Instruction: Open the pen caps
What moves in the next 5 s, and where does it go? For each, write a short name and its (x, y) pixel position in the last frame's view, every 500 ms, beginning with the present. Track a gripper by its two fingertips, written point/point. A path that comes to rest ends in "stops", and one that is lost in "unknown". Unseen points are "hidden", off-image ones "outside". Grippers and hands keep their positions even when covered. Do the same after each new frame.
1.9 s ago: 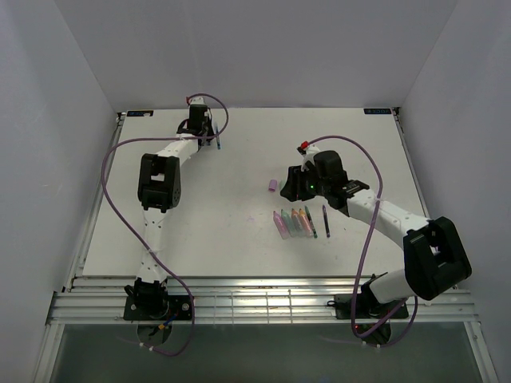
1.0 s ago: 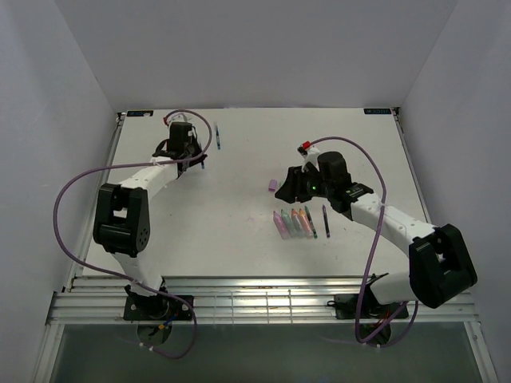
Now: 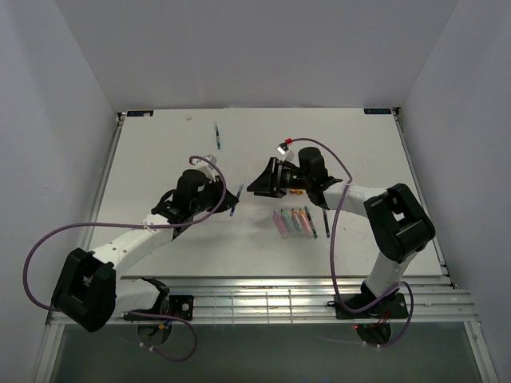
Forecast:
dark blue pen: (237, 199) (236, 204) (236, 205) (236, 207) (236, 208) (236, 209) (237, 214) (242, 227) (258, 233) (268, 233) (272, 230)
robot's left gripper: (236, 200)/(237, 200) (235, 205)/(237, 205) (236, 206)/(237, 206) (235, 208)/(237, 208) (235, 211)/(241, 210) (239, 212)/(241, 211) (237, 214)/(238, 214) (242, 233)/(244, 233) (261, 239)/(262, 239) (272, 234)/(273, 234) (273, 233)/(275, 231)
robot's right gripper: (247, 188)/(253, 192) (241, 186)/(246, 190) (239, 187)/(243, 190) (236, 189)/(236, 189) (236, 190)/(237, 191) (236, 190)/(236, 190) (228, 179)/(229, 179) (241, 159)/(242, 160) (256, 180)/(257, 180) (264, 183)/(265, 183) (265, 186)/(267, 186)

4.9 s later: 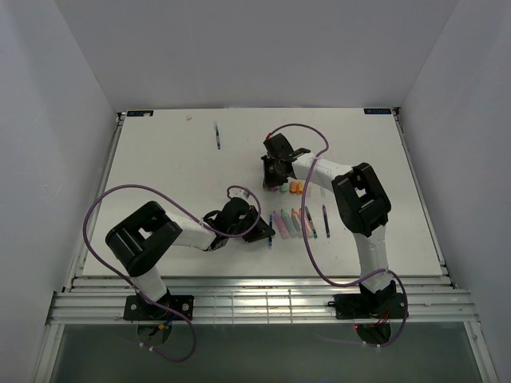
light blue pen: (217, 136) (217, 136) (217, 136) (217, 136) hidden hidden hidden hidden hidden (213, 143) (229, 180)
robot's left gripper: (273, 233)/(274, 232) (272, 232)/(279, 228) (268, 231)/(276, 227) (241, 194)/(251, 189) (216, 138)/(230, 134) (207, 135)/(221, 134) (209, 137)/(222, 136) (209, 137)/(215, 136) (212, 137)/(213, 137) (214, 144)/(215, 143) (230, 177)/(231, 176)
robot's right gripper: (265, 186)/(267, 186) (264, 187)/(268, 186) (263, 184)/(271, 183) (265, 167)/(275, 166) (277, 182)/(288, 181) (281, 190)/(291, 189) (281, 195)/(290, 194) (281, 195)/(290, 194) (281, 193)/(291, 192) (277, 191)/(286, 191) (262, 192)/(270, 194)

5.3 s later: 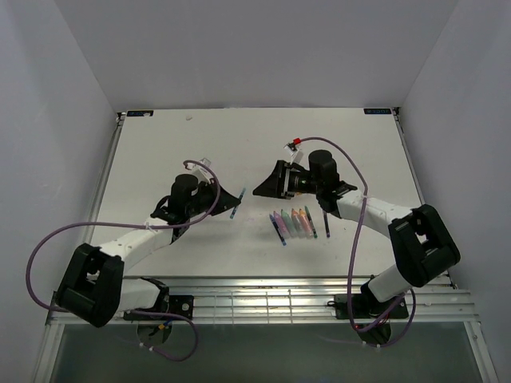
light blue pen: (238, 202) (236, 207) (235, 211) (235, 214) (235, 216) (233, 215) (231, 210) (240, 219) (249, 228) (258, 232) (263, 228)
clear pen cap: (244, 188) (242, 193) (241, 196) (240, 199) (239, 199) (239, 199) hidden hidden hidden hidden hidden
robot's left gripper: (238, 201)/(239, 200) (235, 208)/(236, 208) (235, 210)/(236, 210) (236, 212)/(237, 212) (234, 216)/(239, 214) (239, 217)/(239, 217) (235, 211)/(235, 211) (237, 231)/(237, 231) (253, 234)/(253, 234) (262, 231)/(262, 231) (266, 229)/(266, 229)
robot's right gripper: (253, 192)/(260, 193) (244, 197)/(250, 200) (240, 196)/(245, 200) (236, 196)/(239, 198) (234, 196)/(235, 197) (233, 196)/(234, 197) (227, 189)/(228, 190) (243, 159)/(245, 160) (261, 178)/(263, 178) (259, 180)/(261, 180) (260, 182)/(262, 182)

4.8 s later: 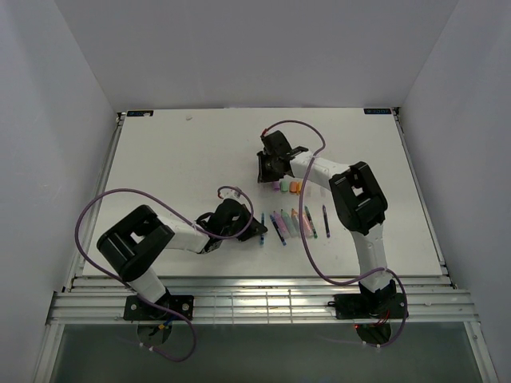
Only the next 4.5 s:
light blue pen: (263, 228) (263, 229) (266, 229) (267, 229) (270, 230) (274, 229) stops
robot's left gripper: (265, 229)/(265, 229) (266, 229)/(267, 229) (268, 230)/(269, 229) (268, 231)/(270, 229) (269, 231)/(272, 229) (269, 231)/(272, 229) (269, 231)/(276, 226) (263, 233)/(273, 227) (253, 235)/(269, 229) (253, 239)/(270, 233)
robot's right gripper: (259, 181)/(262, 181) (260, 181)/(262, 180) (262, 183)/(265, 182) (267, 187)/(269, 187) (265, 187)/(271, 186) (261, 184)/(270, 183) (262, 182)/(271, 180) (263, 178)/(273, 177) (283, 196)/(306, 192) (302, 220)/(326, 219)

